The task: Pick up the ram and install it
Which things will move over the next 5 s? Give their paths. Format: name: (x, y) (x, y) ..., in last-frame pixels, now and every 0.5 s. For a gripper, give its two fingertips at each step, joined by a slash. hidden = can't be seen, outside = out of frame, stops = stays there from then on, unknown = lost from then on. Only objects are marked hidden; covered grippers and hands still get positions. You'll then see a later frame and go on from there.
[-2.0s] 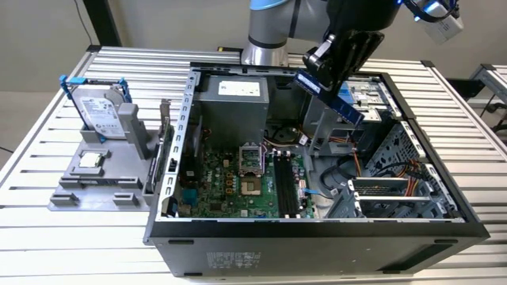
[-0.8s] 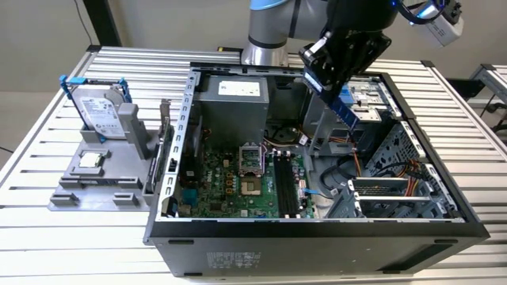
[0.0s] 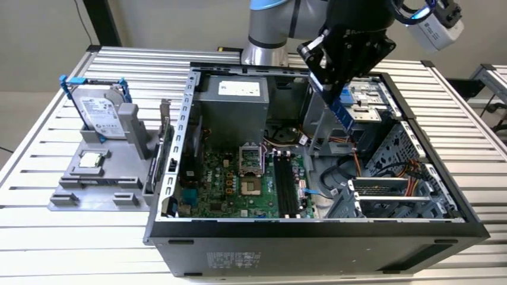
blue RAM stick: (331, 101) (331, 102) (332, 103) (332, 104) (332, 104) (331, 106) (329, 109) (329, 111) (327, 112) (326, 114) (324, 116)
gripper: (329, 99)/(329, 99) (330, 100)/(330, 100) (330, 100)/(330, 100) (330, 100)/(330, 100) (330, 101)/(330, 101) (329, 103)/(329, 103) (328, 107)/(328, 107) (327, 110)/(327, 110) (327, 110)/(327, 110) (323, 111)/(323, 111) (322, 113)/(322, 113)

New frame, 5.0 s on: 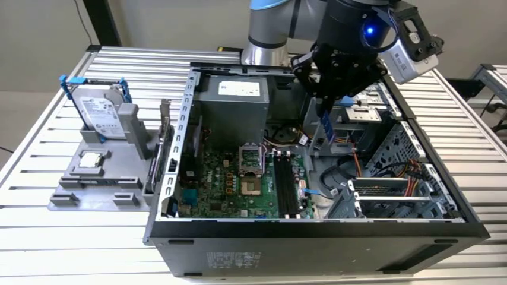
blue RAM stick: (324, 116) (323, 119) (321, 123) (319, 125) (319, 126) (318, 127) (318, 128) (317, 130) (316, 131) (315, 133) (314, 137)
gripper: (322, 113)/(322, 113) (320, 116)/(320, 116) (319, 120)/(319, 120) (318, 122)/(318, 122) (317, 124)/(317, 124) (317, 124)/(317, 124) (317, 125)/(317, 125) (316, 128)/(316, 128) (315, 128)/(315, 128) stops

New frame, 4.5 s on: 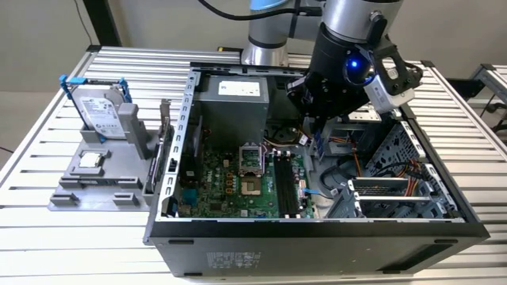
blue RAM stick: (315, 133) (314, 137) (313, 140) (312, 144) (311, 147) (310, 150) (308, 154) (307, 158) (306, 161) (304, 164) (303, 167)
gripper: (315, 129)/(315, 129) (314, 132)/(314, 132) (313, 136)/(313, 136) (312, 139)/(312, 139) (311, 143)/(311, 143) (310, 147)/(310, 147) (309, 150)/(309, 150) (307, 154)/(307, 154) (306, 157)/(306, 157) (305, 161)/(305, 161) (304, 164)/(304, 164)

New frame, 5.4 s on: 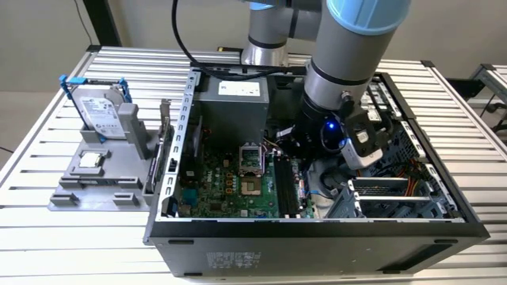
blue RAM stick: (302, 169) (301, 172) (300, 174) (299, 176) (298, 177) stops
gripper: (303, 166)/(303, 166) (302, 169)/(302, 169) (301, 171)/(301, 171) (299, 173)/(299, 173) (298, 175)/(298, 175) (297, 177)/(297, 177) stops

